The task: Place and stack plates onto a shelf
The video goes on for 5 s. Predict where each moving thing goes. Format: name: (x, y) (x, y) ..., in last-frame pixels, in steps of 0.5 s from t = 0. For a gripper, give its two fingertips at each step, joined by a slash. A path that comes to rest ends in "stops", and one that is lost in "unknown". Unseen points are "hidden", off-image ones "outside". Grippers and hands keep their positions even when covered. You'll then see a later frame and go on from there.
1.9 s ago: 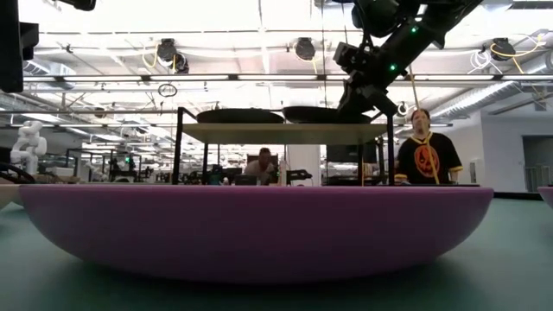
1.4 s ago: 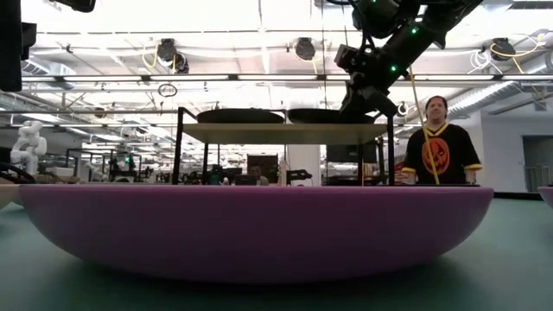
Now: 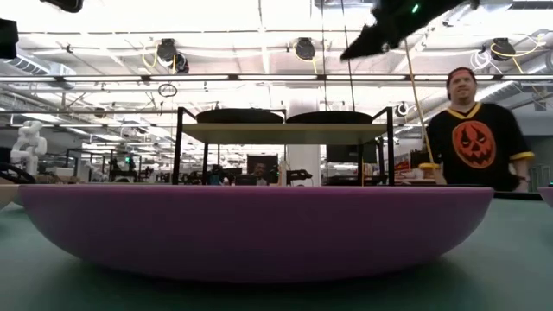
beige plate: (4, 195) (4, 195) (4, 195) (4, 195) (4, 195) (4, 195) (4, 195) (3, 190) (10, 140) (61, 77) (113, 46)
robot's left gripper: outside (5, 88)/outside outside outside outside outside outside outside outside outside outside
robot's right gripper: (345, 48)/(348, 51) (383, 29)/(388, 44) (375, 14)/(381, 35) outside/(402, 15) outside/(413, 4) outside/(417, 10) outside/(421, 16) outside/(420, 16) outside/(419, 21) (424, 21)/(423, 43) outside/(391, 11)

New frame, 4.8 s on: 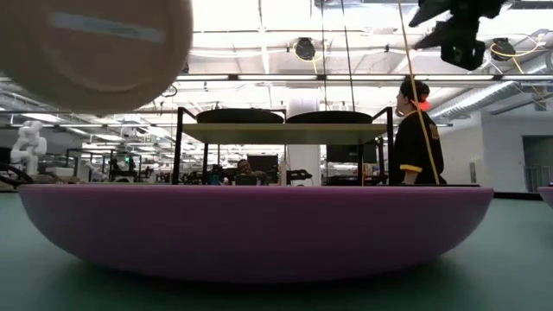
beige plate: (92, 39) (144, 56) (197, 73) (250, 91) (247, 97) (243, 107) (241, 114) stops
robot's left gripper: outside outside (231, 23)/(231, 23) (244, 83)/(244, 83) (241, 92)/(241, 92) (237, 99)/(237, 99) (239, 86)/(240, 85) (225, 34)/(228, 26) (182, 60)/(184, 47) (150, 100)/(152, 88) (158, 96)/(159, 85)
robot's right gripper: (407, 11)/(409, 34) outside outside outside outside outside outside outside outside/(377, 4) (437, 25)/(443, 46) outside

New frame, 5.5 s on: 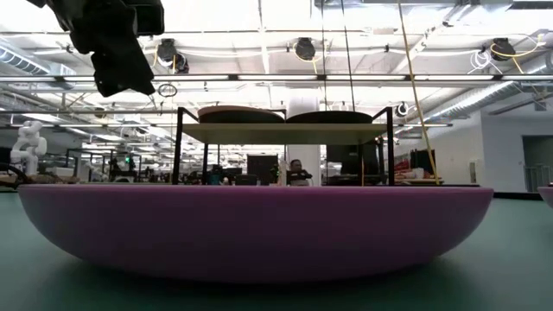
purple plate: (548, 196) (548, 196) (547, 196) (540, 201) (518, 160) (475, 84) (426, 39) (385, 28) (354, 29) (344, 46) (339, 57)
robot's left gripper: (153, 91)/(151, 78) (151, 90)/(149, 76) (151, 90)/(149, 77) (150, 92)/(148, 78) (154, 93)/(152, 81) (158, 95)/(157, 84) (163, 96)/(162, 86) stops
robot's right gripper: outside outside outside outside outside outside outside outside (366, 0)/(366, 0) (352, 34)/(352, 34) (344, 49)/(344, 49)

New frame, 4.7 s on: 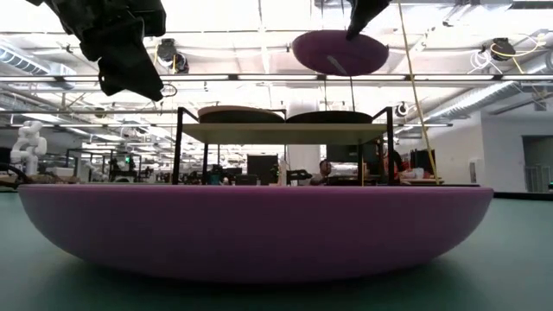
purple plate: (340, 53) (338, 61) (329, 76) (330, 102) (330, 112) stops
robot's left gripper: (162, 97)/(161, 87) (162, 97)/(162, 88) (162, 97)/(163, 88) (162, 97)/(163, 88) (162, 98)/(163, 88) (162, 97)/(162, 88) (152, 108)/(153, 99) (149, 110)/(150, 102) (145, 108)/(145, 98) (148, 104)/(148, 94) (145, 103)/(146, 92)
robot's right gripper: (348, 41)/(348, 41) (344, 54)/(344, 54) (334, 70)/(334, 70) (335, 98)/(335, 98) (335, 108)/(335, 108) (334, 108)/(334, 107) (339, 70)/(338, 70) (357, 76)/(358, 77) (350, 98)/(350, 98) (354, 103)/(354, 103) (355, 101)/(355, 101)

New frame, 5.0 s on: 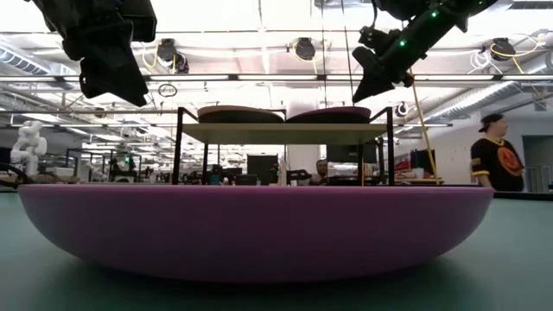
robot's left gripper: (145, 103)/(146, 92) (145, 102)/(145, 92) (140, 107)/(141, 98) (134, 117)/(135, 110) (113, 128)/(114, 122) (98, 134)/(88, 127) (77, 168)/(58, 165) (78, 178)/(42, 184) (65, 203)/(42, 212) (64, 205)/(55, 209) (69, 203)/(68, 203)
robot's right gripper: (355, 101)/(355, 101) (359, 108)/(359, 108) (362, 75)/(362, 75) (351, 81)/(351, 81) (345, 56)/(345, 56) (378, 34)/(378, 34) (407, 39)/(407, 39) (417, 40)/(417, 40) (416, 41)/(416, 41) (412, 38)/(412, 38) (417, 38)/(417, 38)

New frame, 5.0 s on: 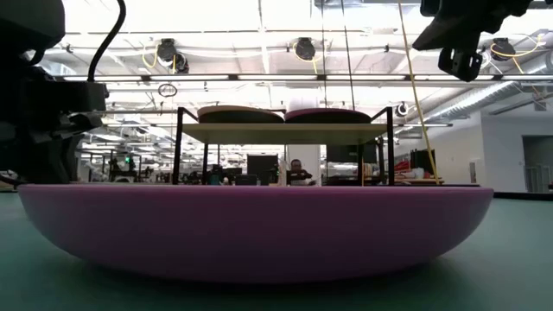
pale green plate: (112, 195) (115, 172) (142, 120) (171, 65) (201, 29) (211, 32) (218, 46) (234, 72) (239, 93) (238, 98) (240, 98)
robot's left gripper: (69, 203)/(68, 203) (82, 171)/(81, 171) (109, 104)/(108, 104) (142, 44)/(141, 44) (177, 9)/(177, 9) (198, 26)/(198, 26) (208, 41)/(208, 41) (221, 70)/(221, 70) (231, 89)/(231, 90) (233, 93)/(233, 94) (236, 93)/(235, 93)

